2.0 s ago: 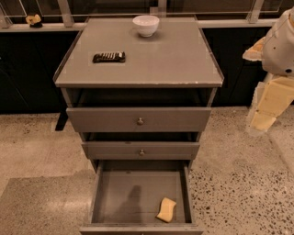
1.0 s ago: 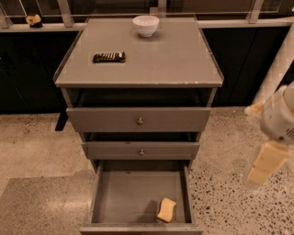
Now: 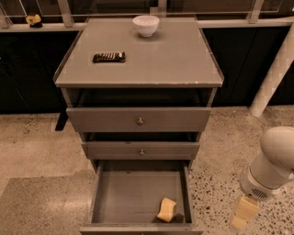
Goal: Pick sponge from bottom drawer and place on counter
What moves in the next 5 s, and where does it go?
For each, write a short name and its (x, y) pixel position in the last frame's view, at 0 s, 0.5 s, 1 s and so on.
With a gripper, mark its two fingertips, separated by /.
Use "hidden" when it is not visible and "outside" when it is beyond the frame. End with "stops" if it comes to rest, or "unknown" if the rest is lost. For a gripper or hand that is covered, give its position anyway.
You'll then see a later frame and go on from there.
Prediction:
robot gripper: (235, 230)/(240, 174) (231, 230)/(237, 174) (209, 219)/(215, 169) (190, 206)/(195, 162) (184, 200)/(190, 160) (179, 197)/(186, 163) (175, 203)/(184, 173) (175, 205)/(183, 175) (172, 210)/(180, 182) (170, 213)/(178, 187) (166, 218)/(174, 193)

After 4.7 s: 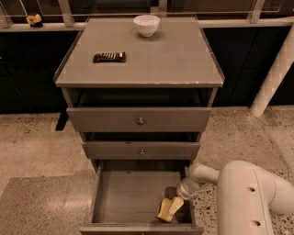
yellow sponge: (166, 210) (166, 211) (166, 211) (167, 210) (167, 209) (167, 209) (167, 209) (167, 209) (165, 196) (162, 182) (163, 180)
robot gripper: (170, 213)/(178, 187) (164, 221)/(172, 196) (162, 223)/(170, 199) (163, 218)/(169, 204) (165, 215)/(168, 206) (165, 213)/(168, 207) (165, 213)/(168, 207) (165, 213)/(168, 207) (163, 200)/(166, 193) (160, 185)/(163, 179) (161, 184)/(164, 177)

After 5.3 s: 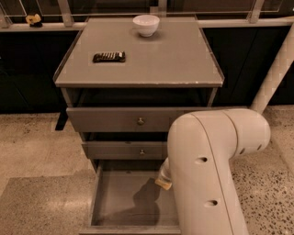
robot gripper: (163, 183)/(165, 177) (171, 179)/(174, 173) (180, 176)/(183, 169) (172, 169)/(175, 163) (170, 157)/(173, 151) (174, 148)/(176, 141) (176, 142)/(178, 135) (179, 133)/(180, 126) (185, 129)/(186, 122) (186, 128)/(186, 121) (185, 126)/(185, 120)

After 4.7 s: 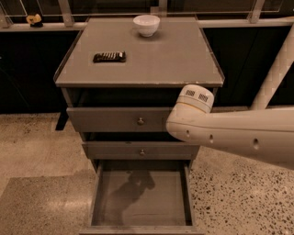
robot gripper: (186, 128)/(187, 121) (184, 126)/(184, 119) (182, 123)/(182, 117) (178, 115)/(177, 109) (170, 95)/(169, 89) (163, 75)/(162, 68) (178, 58)/(176, 52) (198, 48)/(195, 43) (205, 50)/(202, 44) (202, 57)/(199, 52) (201, 61)/(198, 56)

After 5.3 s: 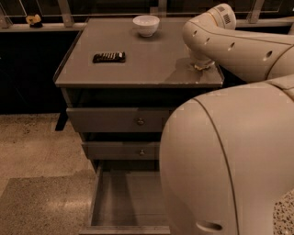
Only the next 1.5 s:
robot gripper: (202, 62)/(198, 57) (202, 62)/(198, 57) (203, 65)/(195, 54) (204, 70)/(190, 50)

